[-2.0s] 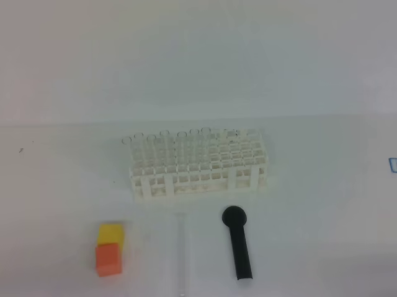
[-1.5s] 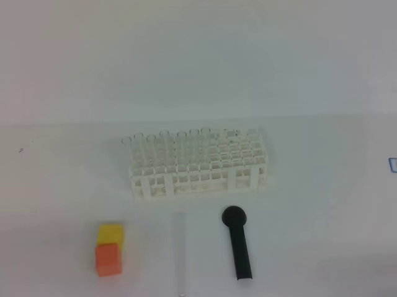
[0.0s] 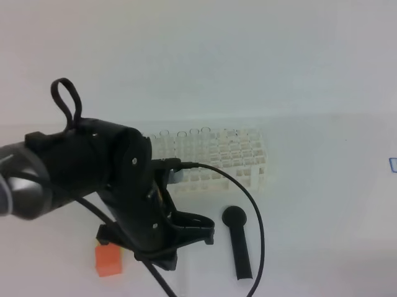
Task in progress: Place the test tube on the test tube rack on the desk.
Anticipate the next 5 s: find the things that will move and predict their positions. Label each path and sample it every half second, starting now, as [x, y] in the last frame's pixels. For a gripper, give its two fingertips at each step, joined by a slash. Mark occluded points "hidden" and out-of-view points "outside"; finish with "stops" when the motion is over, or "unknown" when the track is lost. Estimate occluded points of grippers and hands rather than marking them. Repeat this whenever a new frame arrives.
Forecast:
clear glass test tube: [181, 255] [181, 255] [181, 255] [179, 254] [178, 253] [184, 220] [198, 123] [165, 160] [192, 202] [198, 216] [183, 202]
left gripper: [166, 269]/[174, 269] [167, 272]/[182, 271] [168, 275]/[191, 274] [169, 271]/[190, 272] [169, 266]/[186, 268] [175, 232]/[187, 235] [185, 147]/[193, 154] [158, 196]/[172, 205] [191, 235]/[205, 252] [195, 244]/[207, 262] [179, 234]/[192, 249]

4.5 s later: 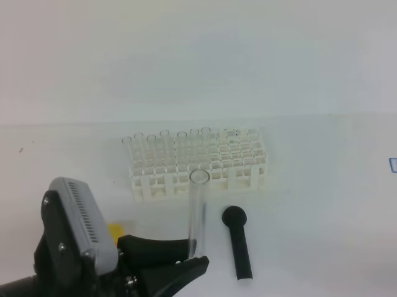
clear glass test tube: [198, 216] [183, 202] [194, 213] [208, 219] [223, 228] [230, 235] [230, 234] [230, 233] [230, 234] [230, 234] [258, 226]
left gripper: [195, 244]/[207, 262] [179, 234]/[192, 249] [197, 245]/[207, 261] [214, 248]/[222, 266] [227, 256]/[235, 276] [233, 263]/[241, 284] [233, 264]/[241, 284] [233, 264]/[241, 284] [233, 264]/[241, 285] stops
right gripper: outside outside outside [349, 268]/[345, 281] [316, 252]/[314, 268] [270, 216]/[269, 247] [234, 197]/[234, 238] [207, 192]/[206, 233] [194, 202]/[193, 231] [189, 211]/[189, 230] [215, 202]/[215, 221]

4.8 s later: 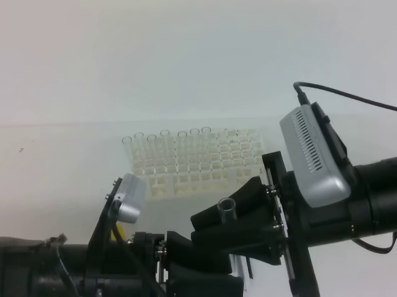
clear glass test tube: [234, 245] [294, 199] hidden hidden hidden [395, 200] [391, 223] [385, 225] [385, 225] [384, 212] [353, 155]
left gripper: [231, 264]/[243, 286] [239, 272]/[244, 287] [146, 195]/[153, 205] [35, 149]/[45, 156] [17, 143]/[28, 150] [22, 146]/[33, 152] outside [17, 264]/[31, 270] [12, 265]/[25, 270] outside outside
right gripper: [192, 222]/[192, 239] [250, 171]/[248, 193] [343, 178]/[339, 204] [371, 168]/[364, 192] [375, 149]/[365, 171] [355, 163]/[347, 184] [346, 187]/[341, 209] [341, 187]/[335, 210] [341, 187]/[335, 209] [347, 175]/[339, 195] [333, 119]/[320, 132]

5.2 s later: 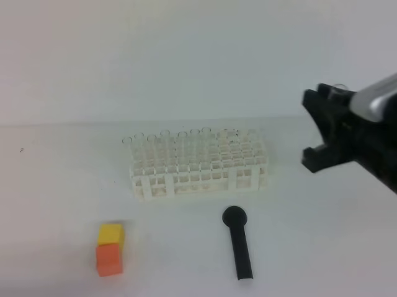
clear glass test tube: [333, 123] [216, 129] [219, 131] [218, 134] [218, 137] [220, 139] [218, 143] [217, 147] [216, 150] stops
right gripper: [321, 87]/[306, 97] [207, 98]/[197, 106] [211, 100]/[201, 108] [210, 103]/[200, 111] [210, 107]/[200, 114] [212, 109]/[202, 116] [244, 75]/[233, 81] [275, 40]/[263, 47] [326, 1]/[314, 6] outside outside

